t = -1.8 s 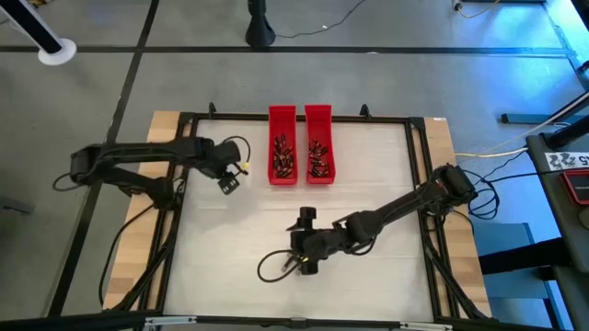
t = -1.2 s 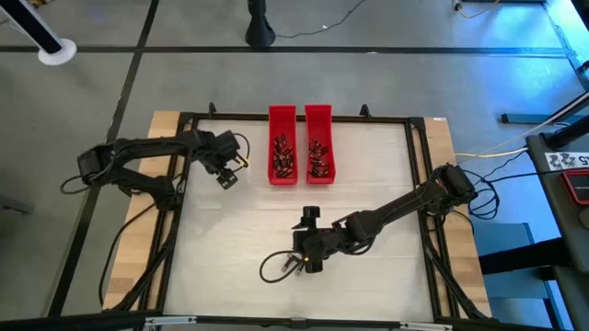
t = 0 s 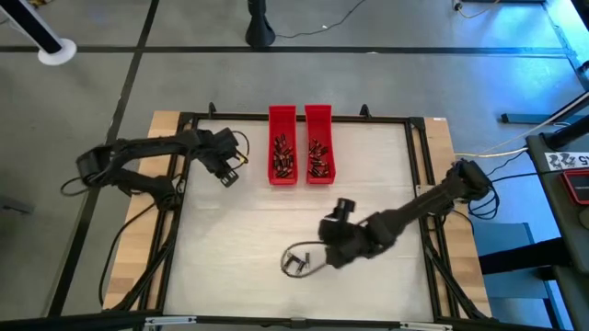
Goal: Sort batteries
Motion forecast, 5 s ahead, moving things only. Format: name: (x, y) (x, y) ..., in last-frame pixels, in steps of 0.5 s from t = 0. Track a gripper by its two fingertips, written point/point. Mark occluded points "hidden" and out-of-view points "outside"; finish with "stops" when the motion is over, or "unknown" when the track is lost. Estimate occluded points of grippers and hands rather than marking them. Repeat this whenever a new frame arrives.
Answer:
robot's left gripper: (226, 174)/(226, 175) (260, 166)/(261, 166) (302, 162)/(303, 163) (320, 148)/(321, 149) (318, 150)/(320, 153) (295, 150)/(299, 157) (260, 194)/(262, 203) (265, 223)/(265, 233) (264, 234)/(264, 244) stops
robot's right gripper: (321, 236)/(324, 218) (333, 225)/(340, 208) (332, 221)/(338, 205) (329, 224)/(332, 207) (330, 223)/(334, 206) (325, 235)/(325, 217) (312, 257)/(310, 239) (299, 262)/(301, 244) (295, 264)/(297, 247) (294, 266)/(297, 249) (295, 245)/(296, 243)

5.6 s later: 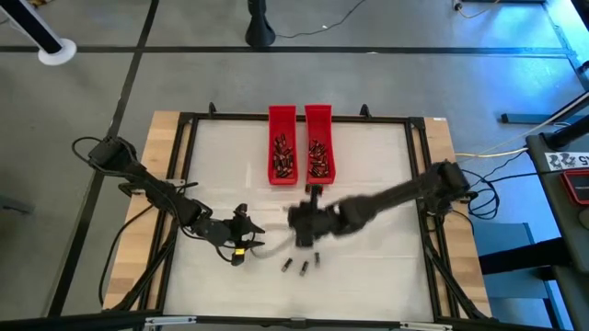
robot's right gripper: (292, 211)/(292, 209) (277, 159)/(278, 157) (279, 151)/(279, 149) (280, 155)/(285, 144) (290, 230)/(287, 216) (295, 263)/(289, 249) (290, 274)/(284, 260) (286, 267)/(285, 263) (286, 260)/(286, 258) (282, 228)/(281, 226) (280, 175)/(280, 173)

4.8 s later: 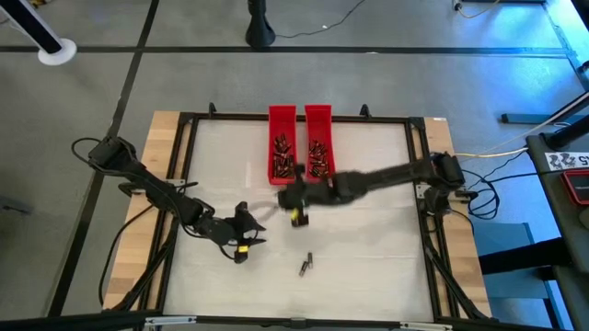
black and copper battery: (303, 268) (303, 268) (303, 268) (303, 268) (303, 268) hidden hidden hidden (277, 262) hidden hidden
robot's left gripper: (265, 231)/(265, 241) (271, 233)/(270, 242) (271, 233)/(270, 242) (269, 235)/(268, 244) (269, 235)/(268, 244) (269, 235)/(268, 244) (269, 235)/(268, 244) (269, 235)/(268, 244) (269, 235)/(268, 244) (242, 240)/(245, 246) (214, 248)/(221, 251)
robot's right gripper: (281, 196)/(280, 193) (281, 154)/(281, 152) (280, 154)/(282, 144) (296, 189)/(295, 176) (317, 249)/(312, 236) (317, 263)/(308, 253) (314, 266)/(303, 258) (314, 259)/(311, 257) (317, 254)/(316, 252) (299, 220)/(298, 218) (282, 176)/(281, 174)

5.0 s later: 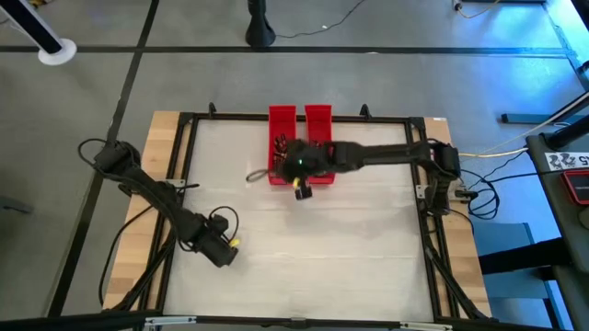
robot's left gripper: (214, 248)/(221, 251) (212, 252)/(218, 256) (216, 253)/(217, 255) (228, 243)/(229, 244) (252, 217)/(253, 218) (265, 195)/(266, 197) (276, 158)/(277, 159) (280, 144)/(281, 146) (280, 142)/(284, 148) (276, 134)/(280, 144) (242, 148)/(243, 160)
robot's right gripper: (282, 176)/(281, 174) (282, 165)/(282, 163) (283, 144)/(284, 142) (285, 144)/(287, 135) (300, 151)/(301, 139) (327, 214)/(325, 203) (333, 232)/(331, 220) (341, 217)/(342, 204) (342, 215)/(342, 203) (343, 205)/(344, 192) (364, 184)/(367, 171)

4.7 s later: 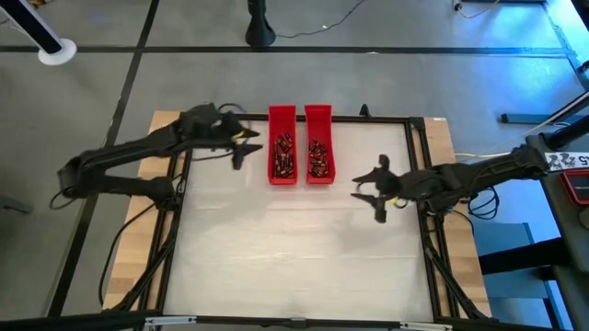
robot's left gripper: (261, 136)/(264, 147) (234, 155)/(235, 166) (230, 162)/(230, 171) (234, 169)/(233, 179) (234, 176)/(233, 186) stops
robot's right gripper: (350, 195)/(352, 182) (376, 174)/(379, 163) (378, 181)/(378, 171) (372, 185)/(373, 175) (369, 180)/(372, 171) (364, 183)/(366, 173) stops

